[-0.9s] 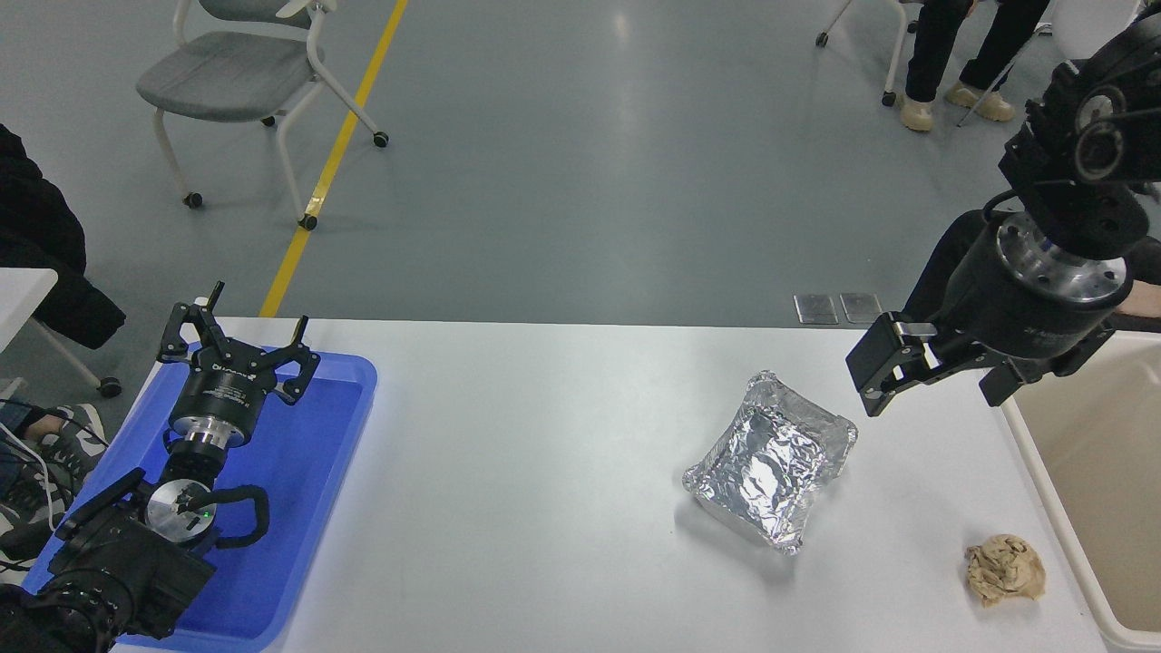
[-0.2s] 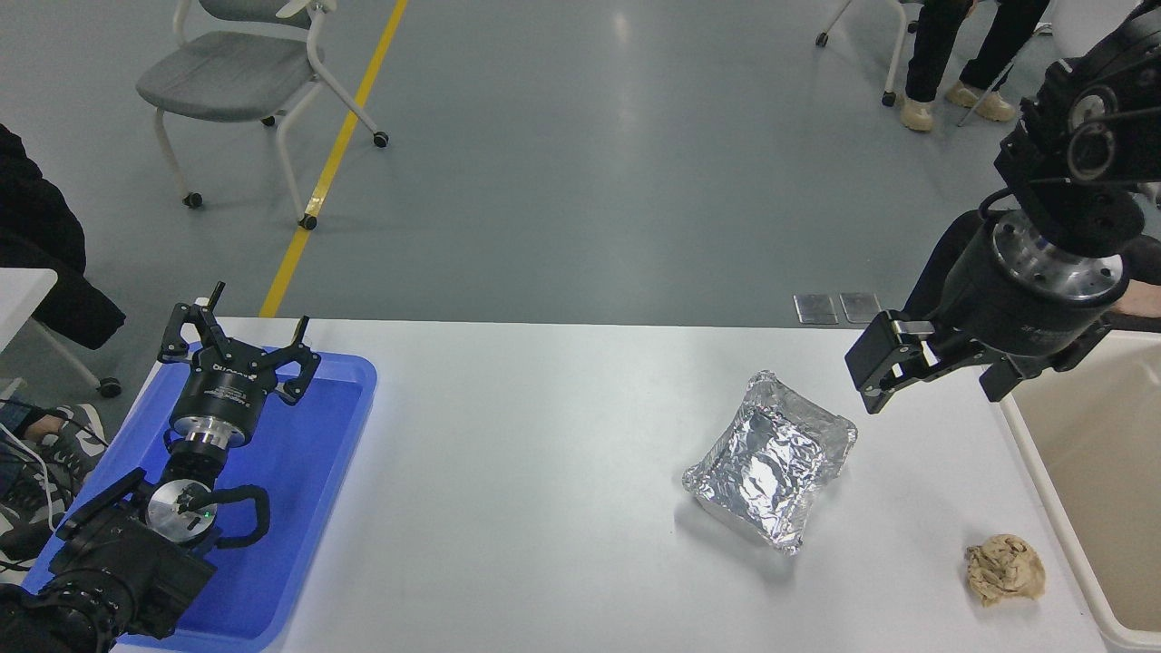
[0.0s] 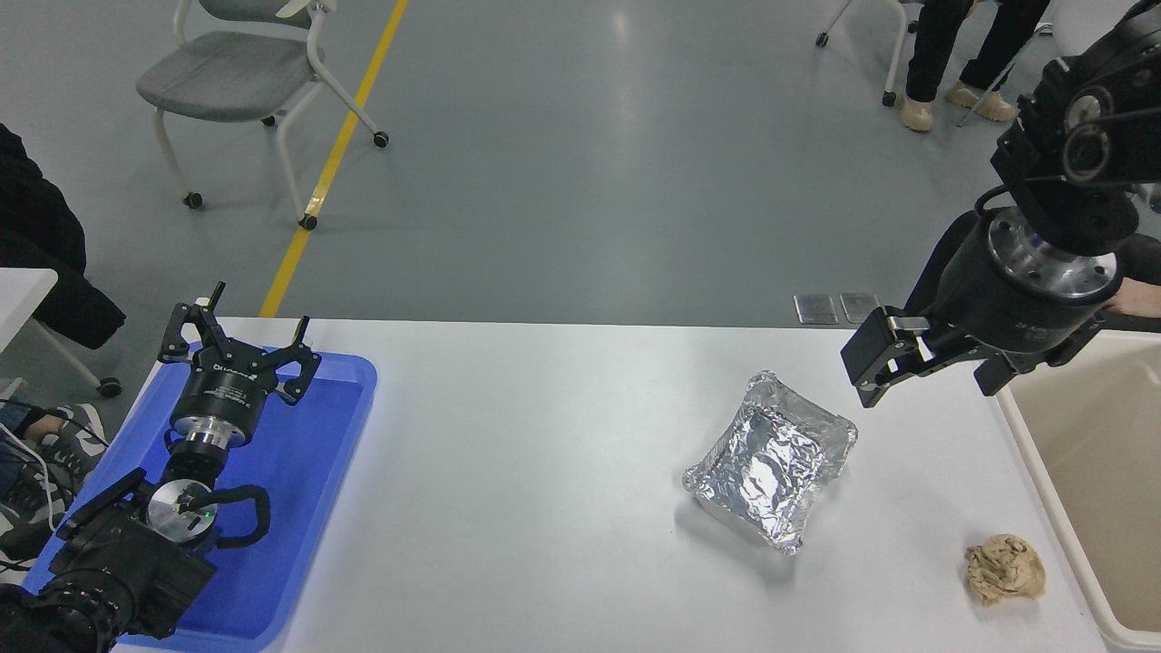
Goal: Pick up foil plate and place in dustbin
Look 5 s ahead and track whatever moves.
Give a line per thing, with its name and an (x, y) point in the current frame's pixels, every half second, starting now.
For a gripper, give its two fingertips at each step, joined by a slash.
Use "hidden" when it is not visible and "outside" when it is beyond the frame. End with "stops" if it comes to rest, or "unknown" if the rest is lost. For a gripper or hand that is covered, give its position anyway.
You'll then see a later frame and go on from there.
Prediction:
foil plate: (771, 461) (771, 461) (771, 461) (771, 461) (771, 461) (771, 460) (773, 457) (775, 452) (851, 368) (914, 320) (1016, 285)
robot's right gripper: (874, 392)/(985, 383) (877, 384)/(984, 382) (846, 399)/(937, 401) (817, 432)/(896, 439) (796, 460)/(869, 471) (789, 479)/(835, 490) (814, 486)/(814, 486) (825, 461)/(825, 461) (915, 363)/(915, 363) (998, 297)/(998, 297) (1069, 279)/(1069, 279)

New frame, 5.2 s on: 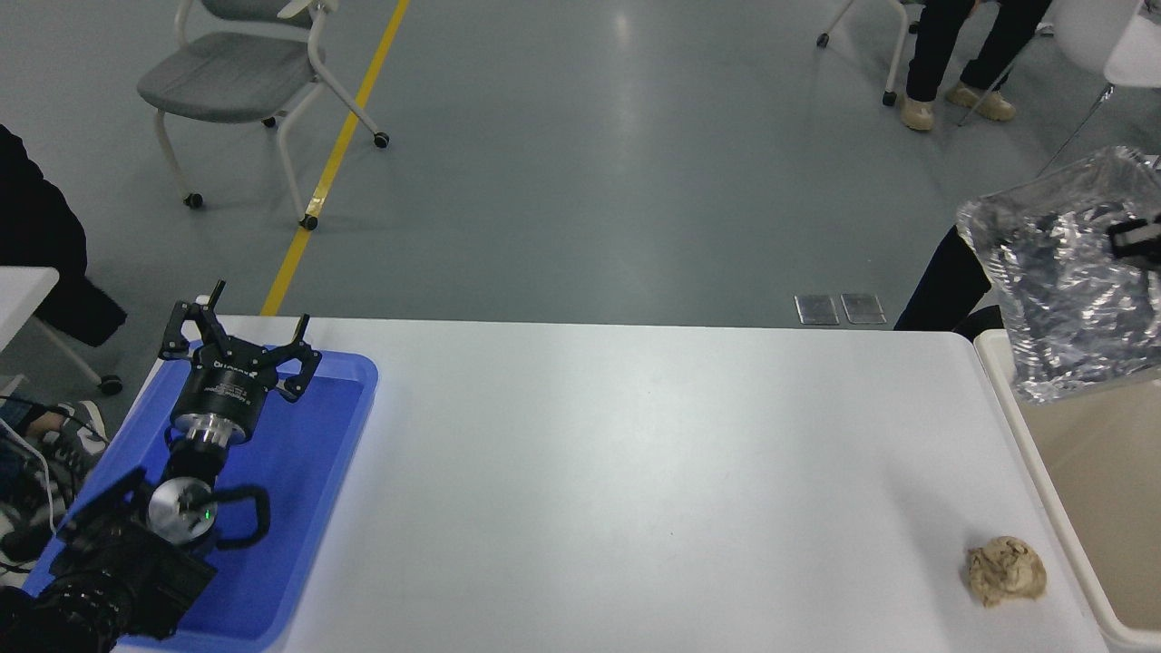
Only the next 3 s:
foil plate: (1079, 272) (1145, 292) (1154, 348) (1130, 472) (1099, 548) hidden hidden
robot's right gripper: outside outside outside outside (1156, 460)/outside (1021, 417)/(1109, 430) (913, 393)/(999, 395)

